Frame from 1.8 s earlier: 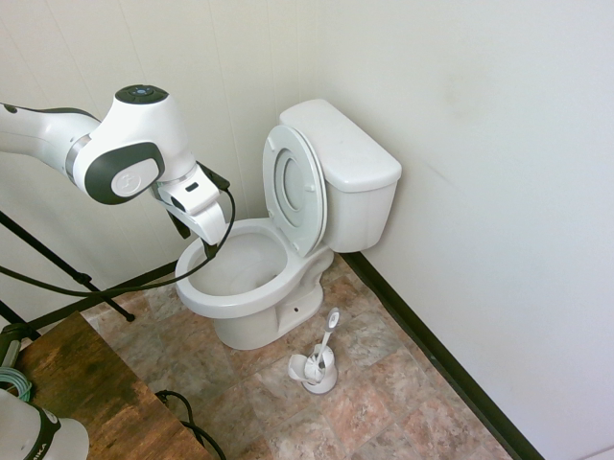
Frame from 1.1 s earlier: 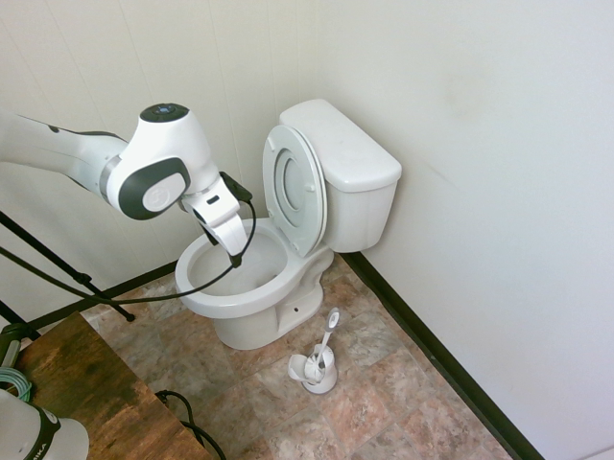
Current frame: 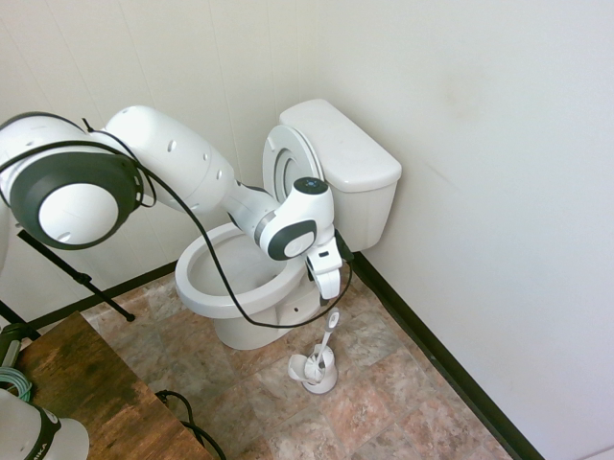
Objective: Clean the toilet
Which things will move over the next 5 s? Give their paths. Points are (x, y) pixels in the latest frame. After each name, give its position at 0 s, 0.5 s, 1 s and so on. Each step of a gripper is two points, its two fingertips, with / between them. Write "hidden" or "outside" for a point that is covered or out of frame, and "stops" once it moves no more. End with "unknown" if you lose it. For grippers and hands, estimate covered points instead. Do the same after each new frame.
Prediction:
white toilet brush: (321, 349) (321, 349) (321, 349) (321, 349) (321, 349) (321, 349) (321, 349) (321, 349) (321, 350) (316, 354) (305, 353)
robot gripper: (312, 281)/(324, 305) (322, 289)/(333, 314) (324, 296)/(333, 320) (329, 304)/(336, 328) (330, 308)/(338, 332) (329, 310)/(337, 333) (330, 314)/(335, 329) (331, 317)/(334, 325) (329, 321)/(332, 328) (319, 329)/(322, 336) (301, 331)/(304, 338)

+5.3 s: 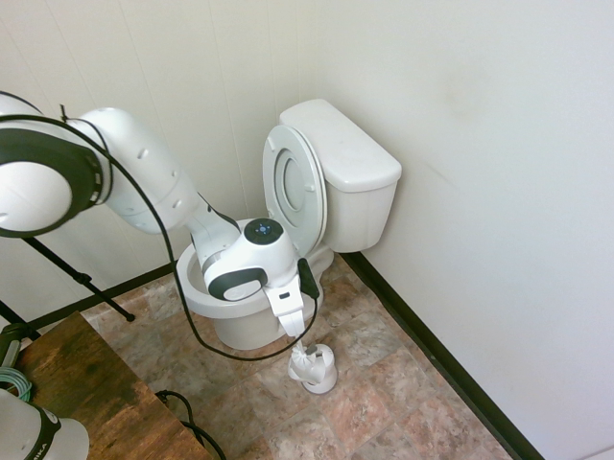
white toilet brush: (298, 345) (303, 320) (283, 280) (263, 254) (240, 231) (234, 234) (247, 240) (249, 241) (250, 243) (244, 247) (228, 250)
robot gripper: (292, 323)/(296, 330) (293, 293)/(298, 299) (268, 243)/(272, 250) (244, 214)/(249, 220) (219, 191)/(224, 196) (215, 195)/(219, 201) (225, 201)/(229, 207) (227, 204)/(231, 209) (227, 207)/(231, 211) (219, 211)/(222, 217) (201, 217)/(205, 223)

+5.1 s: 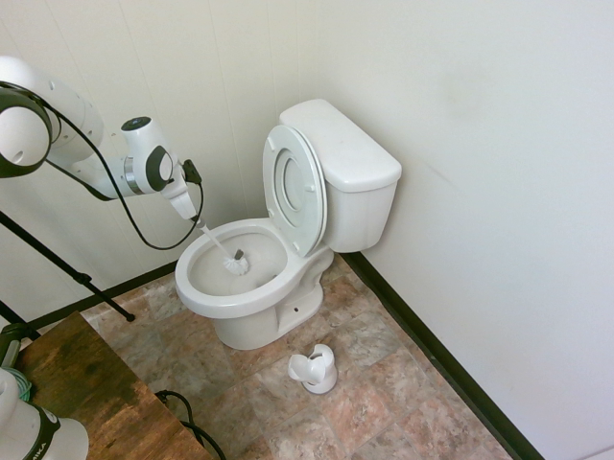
white toilet brush: (224, 251) (216, 269) (237, 276) (260, 262) (260, 251) (245, 245) (225, 221) (250, 234) (281, 253) (304, 289) (310, 305)
robot gripper: (196, 218)/(200, 224) (193, 236)/(196, 241) (217, 244)/(220, 250) (241, 231)/(245, 237) (239, 218)/(243, 224) (223, 209)/(227, 215) (196, 180)/(201, 187) (222, 191)/(227, 198) (256, 208)/(261, 215) (287, 250)/(291, 256) (295, 268)/(300, 275)

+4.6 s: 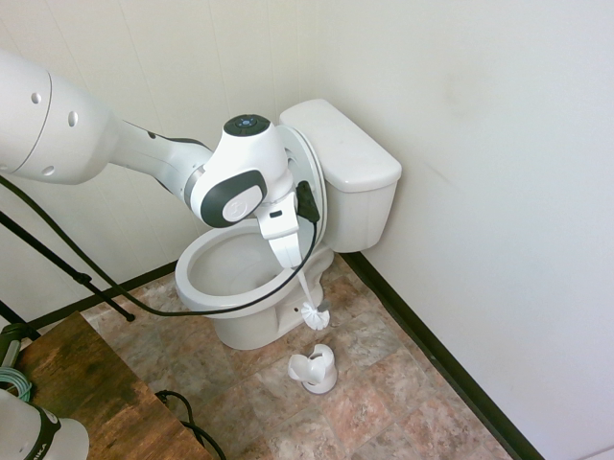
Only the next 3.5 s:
white toilet brush: (308, 298) (310, 308) (305, 327) (305, 336) (306, 345) (308, 353) (312, 354) (317, 354)
robot gripper: (293, 260)/(297, 266) (295, 271)/(300, 278) (294, 294)/(297, 301) (296, 305)/(300, 312) (299, 315)/(302, 322) (305, 326)/(308, 332) (314, 325)/(317, 332) (320, 325)/(323, 333)

